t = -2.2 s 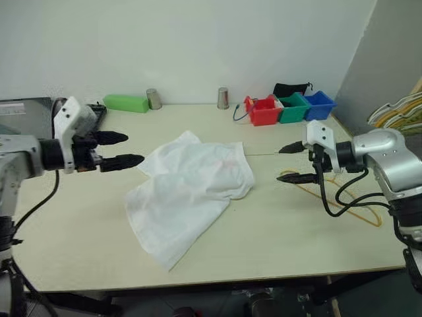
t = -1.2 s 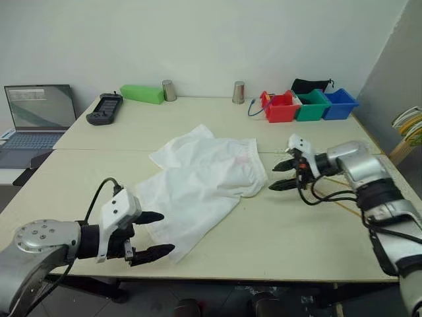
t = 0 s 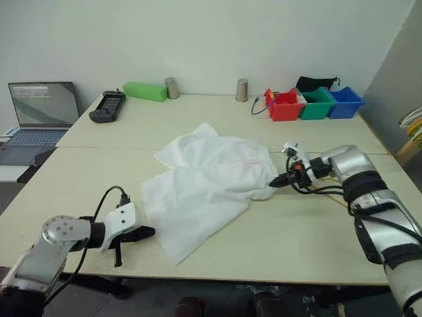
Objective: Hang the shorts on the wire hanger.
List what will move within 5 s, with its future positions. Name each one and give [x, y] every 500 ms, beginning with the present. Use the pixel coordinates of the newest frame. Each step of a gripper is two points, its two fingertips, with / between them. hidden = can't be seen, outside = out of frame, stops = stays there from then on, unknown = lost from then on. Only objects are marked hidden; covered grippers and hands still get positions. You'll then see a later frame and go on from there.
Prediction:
yellow wire hanger: [348, 194] [343, 192] [340, 190] [339, 190] [339, 190] [339, 190] [340, 192] [338, 191] [339, 192] stops
left gripper: [155, 230]/[155, 232] [157, 221]/[157, 233] [169, 225]/[166, 257] [178, 229]/[172, 260] [168, 230]/[167, 241] [144, 211]/[145, 215] [145, 213]/[147, 216] [135, 216]/[136, 232] [137, 220]/[138, 236] [144, 225]/[144, 236] [144, 222]/[144, 242]
right gripper: [270, 183]/[268, 186] [267, 190]/[266, 192] [263, 188]/[262, 191] [262, 188]/[261, 190] [262, 187]/[261, 189] [261, 201]/[261, 203] [265, 206]/[264, 209] [273, 189]/[273, 206] [273, 194]/[274, 213] [271, 204]/[273, 224] [267, 209]/[272, 234]

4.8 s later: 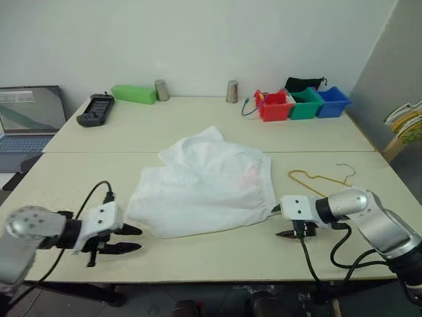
white shorts: [206, 189] [208, 188] [207, 189] [207, 188] [211, 215] [204, 199] [192, 196] [179, 193] [193, 184] [208, 173] [239, 136]
yellow wire hanger: [340, 193] [341, 193] [339, 192] [340, 193] [341, 193] [339, 191] [343, 194] [347, 197] [343, 195] [336, 191] [331, 186]
left gripper: [142, 232]/[141, 246] [146, 207]/[148, 236] [152, 213]/[153, 240] [153, 220]/[153, 229] [148, 258]/[149, 262] [151, 226]/[152, 230] [134, 242]/[135, 246] [117, 258]/[117, 262] [133, 210]/[133, 214] [151, 156]/[153, 161] [136, 87]/[138, 95]
right gripper: [271, 211]/[275, 234] [262, 205]/[267, 234] [258, 200]/[263, 228] [262, 207]/[262, 217] [281, 236]/[280, 242] [262, 211]/[260, 215] [252, 210]/[251, 214] [243, 209]/[242, 213] [256, 182]/[255, 186] [267, 139]/[266, 143] [283, 85]/[282, 89]

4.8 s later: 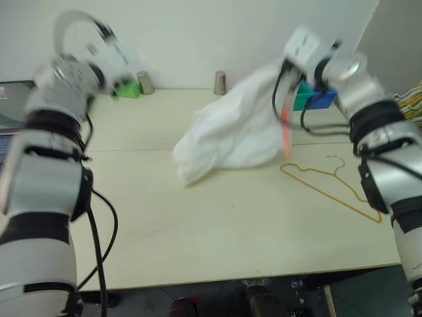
white shorts: [237, 129] [240, 146] [243, 163] [246, 176] [245, 182] [235, 182] [235, 182] [233, 180] [204, 195] [188, 108] hidden
yellow wire hanger: [332, 186] [330, 186] [328, 186] [326, 186] [322, 186] [314, 182] [313, 182] [313, 182] [323, 182] [331, 186] [339, 197]
left gripper: [133, 74]/[134, 79] [140, 106]/[144, 119] [146, 139]/[153, 160] [163, 160]/[169, 186] [189, 164]/[187, 191] [188, 177]/[180, 202] [179, 189]/[178, 193] [181, 174]/[179, 178] [138, 249]/[140, 253] outside outside
right gripper: [285, 61]/[284, 65] [279, 122]/[278, 126] [273, 183]/[272, 188] [271, 224]/[270, 230] [274, 232]/[272, 239] [274, 231]/[272, 238] [270, 229]/[268, 235] [260, 216]/[259, 222] [246, 187]/[244, 191] [247, 73]/[246, 78] outside

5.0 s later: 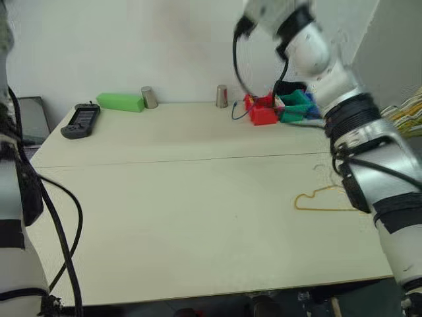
white shorts: hidden [194, 172] [206, 193] [192, 90] [193, 135] [194, 179] [194, 199] [195, 202] [189, 204] [174, 210] [175, 210]
yellow wire hanger: [339, 197] [349, 202] [348, 201] [340, 194] [339, 191] [341, 194] [342, 195] [342, 195] [336, 192] [319, 184] [319, 184]
left gripper: outside [129, 215]/[129, 218] [136, 217]/[137, 221] [108, 64]/[109, 67] [120, 151]/[121, 154] [122, 220]/[122, 223] [121, 245]/[120, 251] [138, 219]/[134, 242] [191, 176]/[191, 210] [243, 158]/[257, 185] [242, 161]/[257, 188]
right gripper: outside [247, 193]/[247, 197] [264, 212]/[263, 216] [244, 92]/[244, 96] [239, 154]/[239, 158] [247, 206]/[247, 210] [255, 229]/[257, 239] [262, 222]/[268, 248] [300, 185]/[300, 213] [349, 162]/[341, 180] [345, 174]/[338, 194]

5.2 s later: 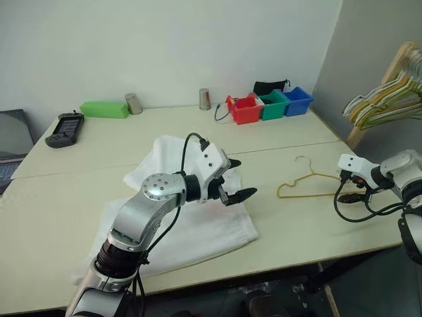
yellow wire hanger: [319, 184] [323, 186] [321, 186] [320, 186] [319, 185] [323, 187] [324, 190] [318, 194] [308, 186] [305, 184] [302, 182]
left gripper: [241, 162]/[257, 190] [241, 163]/[257, 190] [239, 162]/[255, 188] [239, 164]/[256, 191] [235, 165]/[251, 191] [231, 166]/[248, 192] [230, 164]/[248, 189] [232, 163]/[250, 189] [234, 165]/[251, 190] [237, 165]/[253, 192] [240, 166]/[256, 193]
right gripper: [343, 178]/[337, 199] [341, 193]/[337, 200] [337, 193]/[334, 197] [313, 193]/[311, 196] [332, 194]/[333, 207] [338, 192]/[332, 210] [332, 200]/[329, 204] [312, 198]/[310, 201] [304, 189]/[301, 192] [316, 190]/[309, 196] [329, 192]/[318, 200]

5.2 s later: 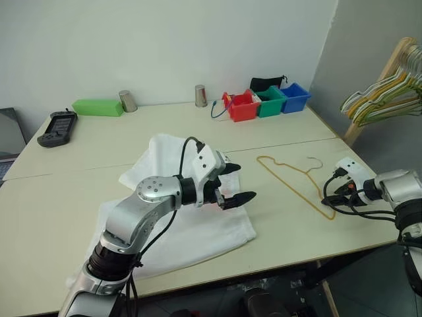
yellow wire hanger: [301, 182] [305, 181] [298, 161] [268, 132] [252, 127] [236, 121] [239, 125] [240, 130] [242, 133] [246, 135] [250, 137]
left gripper: [241, 166]/[256, 193] [238, 166]/[254, 193] [217, 139]/[234, 162] [185, 90]/[201, 108] [196, 116]/[206, 134] [207, 142]/[210, 160] [207, 146]/[208, 156] [206, 148]/[206, 154] [204, 146]/[204, 149] [209, 142]/[209, 146] [213, 139]/[213, 142]
right gripper: [334, 192]/[321, 201] [332, 199]/[329, 202] [326, 175]/[325, 178] [307, 128]/[308, 131] [291, 118]/[293, 122] [276, 108]/[278, 112] [276, 112]/[278, 121] [275, 117]/[278, 130] [279, 124]/[283, 142] [283, 129]/[285, 143] [288, 134]/[287, 144]

